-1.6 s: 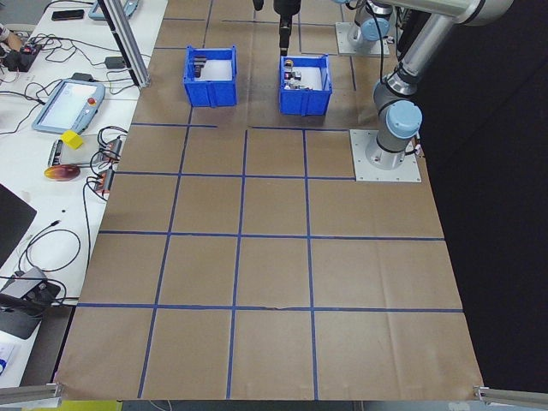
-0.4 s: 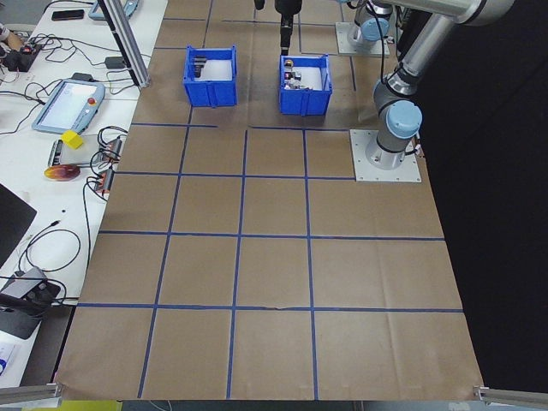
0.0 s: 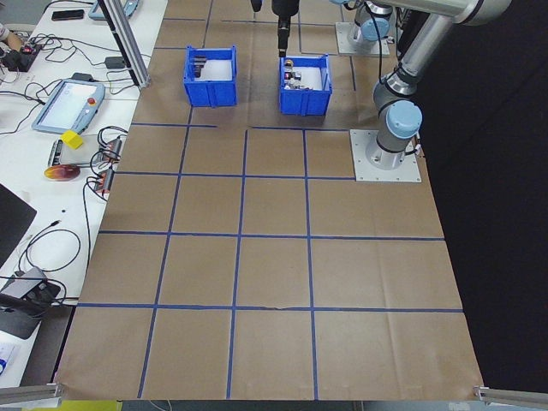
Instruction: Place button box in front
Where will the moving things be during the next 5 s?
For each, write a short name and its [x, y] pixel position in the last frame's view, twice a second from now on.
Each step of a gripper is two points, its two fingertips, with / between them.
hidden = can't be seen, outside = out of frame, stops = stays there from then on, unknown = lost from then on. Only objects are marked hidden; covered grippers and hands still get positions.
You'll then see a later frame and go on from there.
blue bin with dark parts: [211, 76] [211, 76] [211, 76] [211, 76] [211, 76] [211, 76] [211, 76] [210, 75] [208, 73] [207, 69] [206, 44]
left gripper: outside outside outside outside [220, 30]/[242, 31] [220, 47]/[243, 48] [220, 64]/[243, 65] [221, 67]/[241, 68] [223, 63]/[237, 64] [225, 59]/[233, 60] outside
right gripper: [283, 48]/[282, 57] [290, 49]/[294, 59] [297, 50]/[306, 61] [307, 53]/[326, 64] [315, 59]/[340, 67] [316, 65]/[341, 70] [317, 70]/[341, 72] [317, 74]/[341, 75] [317, 76]/[340, 77] [316, 79]/[339, 79] [320, 77]/[336, 78]

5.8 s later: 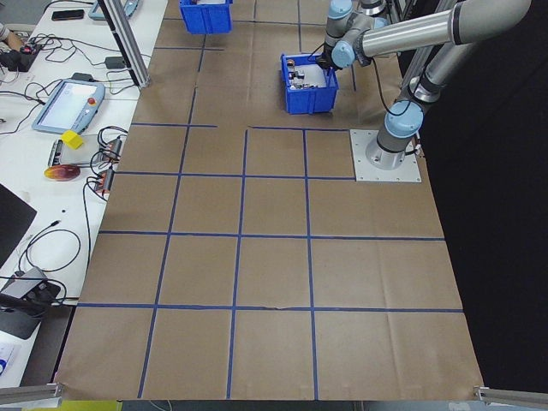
blue bin with buttons: [309, 83] [286, 85] [263, 84] [242, 80] [222, 76] [213, 75] [210, 75] stops
blue bin with dark parts: [205, 7] [214, 4] [221, 2] [221, 2] [221, 2] [222, 2] [224, 2] [227, 3] [241, 6] [258, 11] [267, 17]
right gripper: [325, 74]/[330, 74] [305, 75]/[310, 75] [283, 74]/[289, 75] [261, 71]/[267, 72] [238, 67]/[244, 68] [229, 66]/[236, 67] [227, 65]/[234, 67] [224, 65]/[232, 68] [225, 59]/[239, 66] [229, 53]/[249, 64] [252, 53]/[262, 63]

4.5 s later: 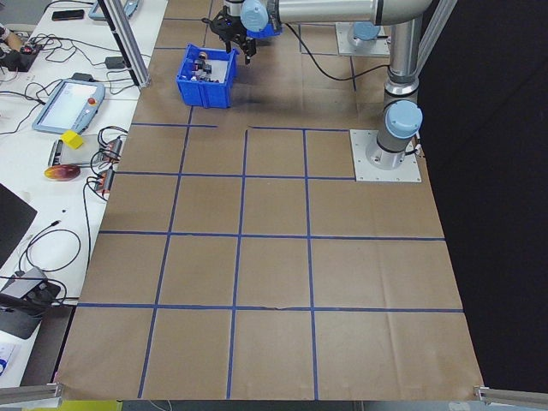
blue bin with dark parts: [258, 10] [266, 17] [274, 24] [279, 35] [283, 49] [286, 60] [286, 66] [287, 68] stops
left gripper: outside outside [298, 11]/[304, 11] [301, 21]/[307, 21] [304, 36]/[311, 36] [307, 48]/[314, 48] [307, 54]/[315, 54] [304, 51]/[315, 53] [299, 45]/[315, 47] [295, 38]/[314, 41] outside
right gripper: [228, 53]/[247, 64] [250, 53]/[261, 63] [273, 53]/[275, 63] [279, 56]/[278, 66] [277, 60]/[277, 70] stops

